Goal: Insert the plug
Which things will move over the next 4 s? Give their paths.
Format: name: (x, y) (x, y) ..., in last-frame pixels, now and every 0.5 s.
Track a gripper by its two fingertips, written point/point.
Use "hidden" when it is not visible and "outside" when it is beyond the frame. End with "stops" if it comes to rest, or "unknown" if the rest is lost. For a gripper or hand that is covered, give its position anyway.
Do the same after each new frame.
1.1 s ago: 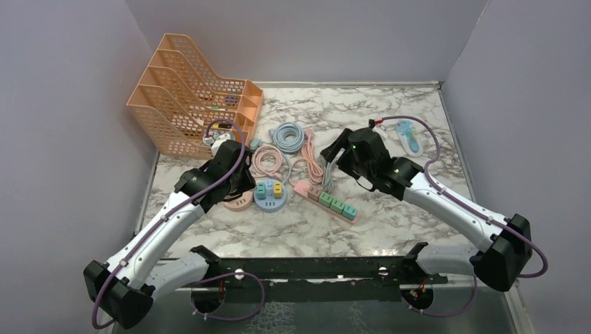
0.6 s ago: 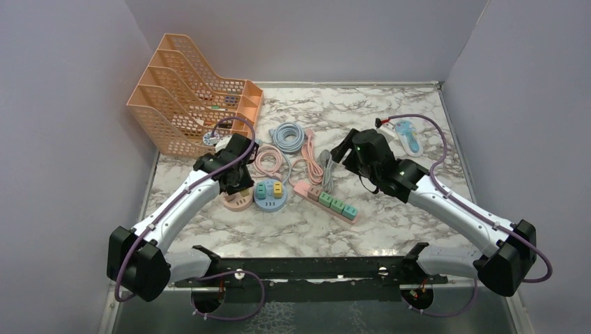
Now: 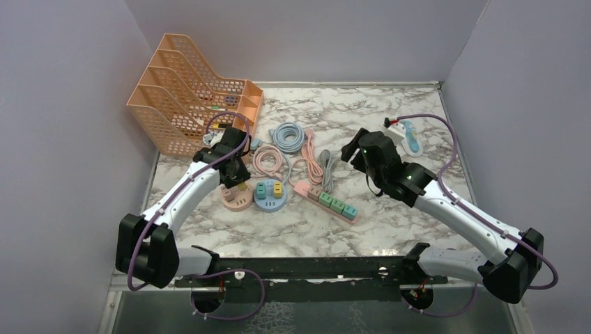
robot's left gripper: (238, 182)/(244, 179) (239, 185)/(245, 182) (240, 186)/(246, 183) (241, 188)/(247, 185) (241, 189)/(247, 186) (238, 172)/(254, 164) (230, 154)/(255, 149) (225, 151)/(255, 149) (201, 143)/(234, 142)
robot's right gripper: (344, 148)/(362, 156) (345, 150)/(363, 158) (346, 150)/(363, 158) (347, 149)/(364, 157) (347, 150)/(364, 158) (347, 151)/(367, 153) (349, 150)/(371, 149) (376, 154)/(399, 158) (408, 154)/(432, 160)

